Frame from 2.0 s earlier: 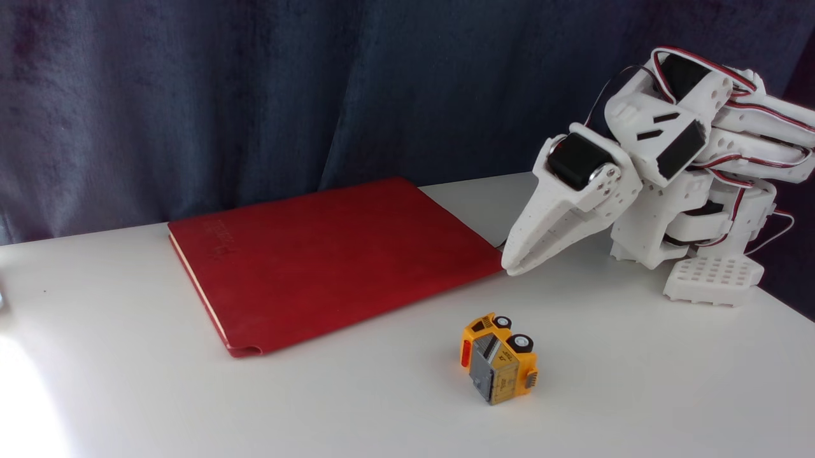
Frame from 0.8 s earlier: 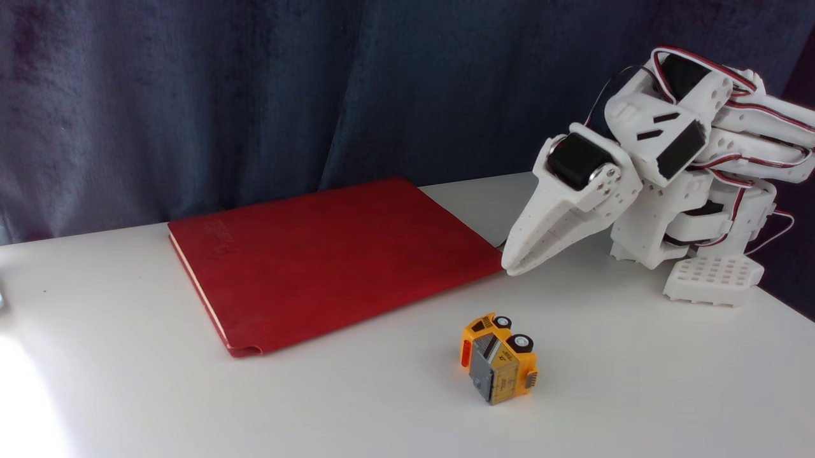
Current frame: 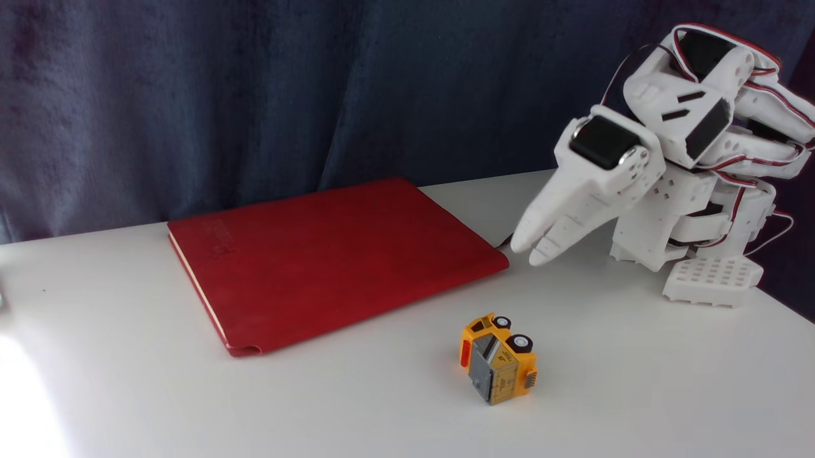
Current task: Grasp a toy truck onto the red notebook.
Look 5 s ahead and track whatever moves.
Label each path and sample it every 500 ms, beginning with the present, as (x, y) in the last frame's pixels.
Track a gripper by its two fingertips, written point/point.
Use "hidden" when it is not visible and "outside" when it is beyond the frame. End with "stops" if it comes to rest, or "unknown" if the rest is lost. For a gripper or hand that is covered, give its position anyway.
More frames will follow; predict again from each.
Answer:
yellow toy truck: (498, 359) (498, 359) (498, 359) (498, 359) (498, 359) (504, 356) (518, 349) (534, 265) (432, 183) (418, 205) (415, 220)
gripper: (527, 258)/(519, 249) (591, 302)/(587, 301) (532, 309)/(518, 311) (521, 315)/(486, 328) (518, 331)/(482, 355) (518, 345)/(493, 372) (517, 341)/(505, 355) (530, 269)/(519, 277) (435, 183)/(421, 187) (407, 200)/(393, 206) (419, 210)/(389, 226)

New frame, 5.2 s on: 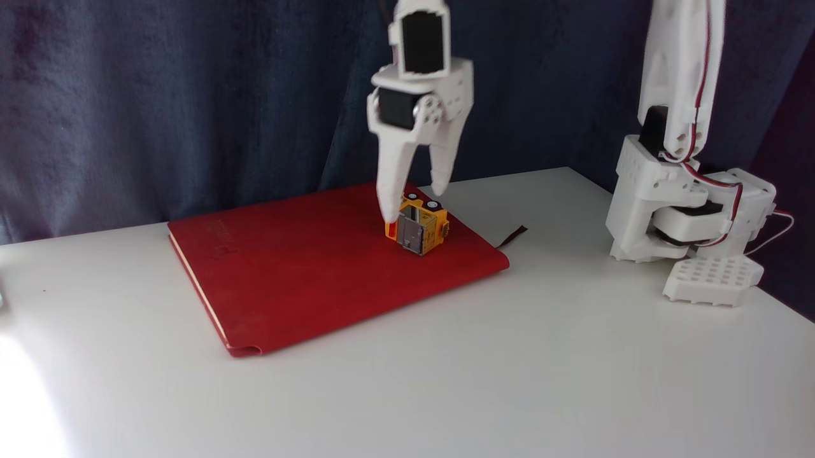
gripper: (427, 204)/(397, 220) (493, 199)/(477, 205) (516, 258)/(501, 249) (532, 268)/(521, 258) (507, 258)/(496, 246) (509, 265)/(500, 254) (506, 267)/(504, 264) stops

